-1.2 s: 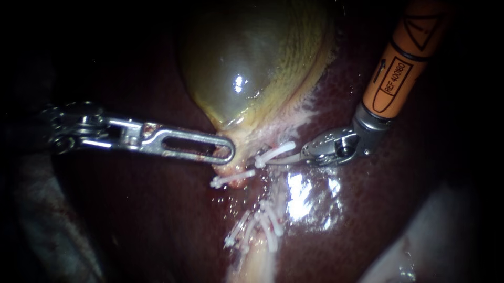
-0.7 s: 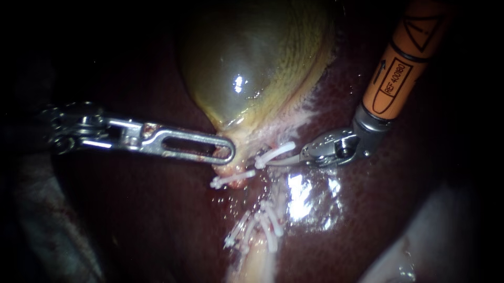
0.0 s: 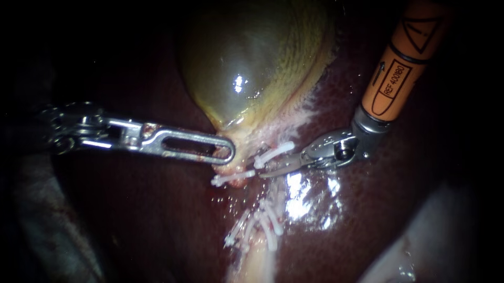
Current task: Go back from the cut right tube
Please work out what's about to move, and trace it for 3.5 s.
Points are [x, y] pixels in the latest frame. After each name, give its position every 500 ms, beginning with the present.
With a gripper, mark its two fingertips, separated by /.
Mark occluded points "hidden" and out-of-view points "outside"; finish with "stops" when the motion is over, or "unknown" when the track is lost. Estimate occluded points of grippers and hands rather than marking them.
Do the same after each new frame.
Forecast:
cut tube with white clip: [272, 153] [273, 153] [276, 152] [275, 153] [275, 153] [276, 153] [280, 153] [283, 153]
left gripper: [235, 150]/[231, 153] [235, 150]/[231, 153] [235, 150]/[231, 153] [235, 150]/[231, 153] [236, 150]/[232, 154] [237, 151]/[233, 154] [245, 153]/[241, 156] [251, 155]/[247, 157]
right gripper: [258, 175]/[259, 176] [267, 170]/[267, 183] [279, 158]/[276, 188] [295, 156]/[296, 185] [309, 153]/[312, 182] [321, 149]/[326, 178] stops

